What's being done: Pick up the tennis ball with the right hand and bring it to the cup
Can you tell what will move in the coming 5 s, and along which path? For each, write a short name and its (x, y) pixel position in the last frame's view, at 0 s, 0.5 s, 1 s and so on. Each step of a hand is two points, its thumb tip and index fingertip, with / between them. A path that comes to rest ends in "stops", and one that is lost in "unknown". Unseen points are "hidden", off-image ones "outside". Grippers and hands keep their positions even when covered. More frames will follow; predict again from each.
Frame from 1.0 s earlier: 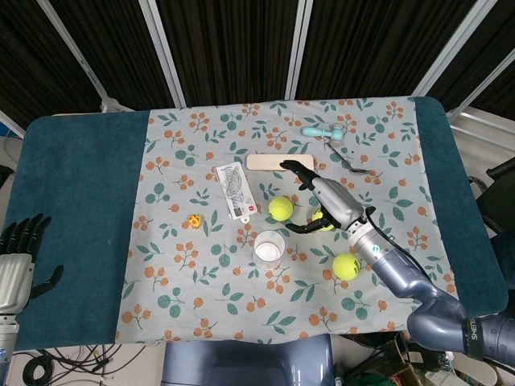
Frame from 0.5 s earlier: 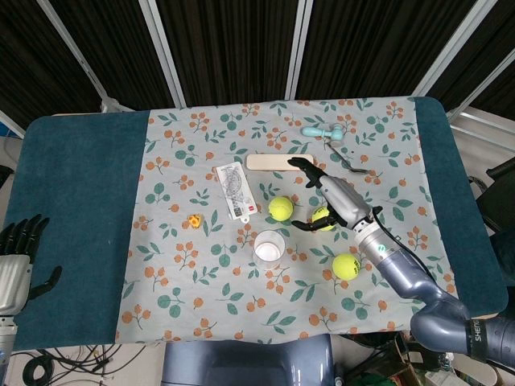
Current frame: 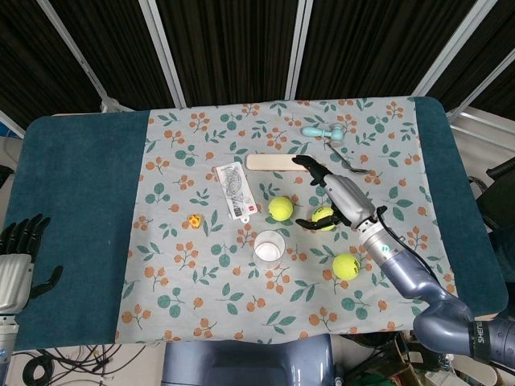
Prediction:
yellow tennis ball: (346, 266) (346, 266) (346, 266) (346, 266) (346, 266) (346, 266) (343, 263) (332, 246) (301, 228) (271, 235) (268, 244)
left robot hand: (61, 267)/(49, 218) (59, 266)/(47, 217) (58, 266)/(45, 216) (56, 266)/(43, 217) (56, 265)/(42, 216) (55, 265)/(41, 216) stops
right robot hand: (296, 220)/(292, 159) (328, 225)/(320, 166) (359, 266)/(349, 211) (342, 292)/(326, 243) (352, 284)/(335, 237) (352, 283)/(336, 239) (344, 277)/(333, 247) (334, 261)/(324, 231) (304, 245)/(292, 212) (274, 251)/(261, 219) (275, 259)/(258, 218)

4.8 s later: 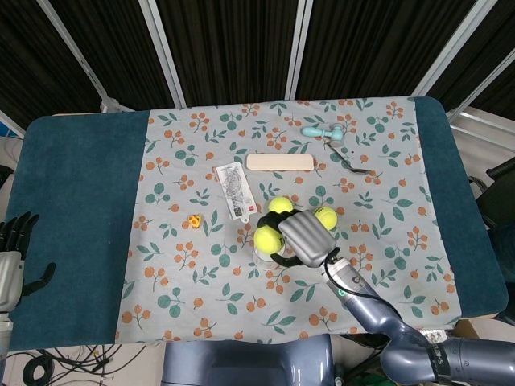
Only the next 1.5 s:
yellow tennis ball: (269, 239) (268, 251) stops
right robot hand: (272, 255)/(258, 224) (279, 265)/(258, 210) (346, 249)/(336, 191) (435, 284)/(435, 232)

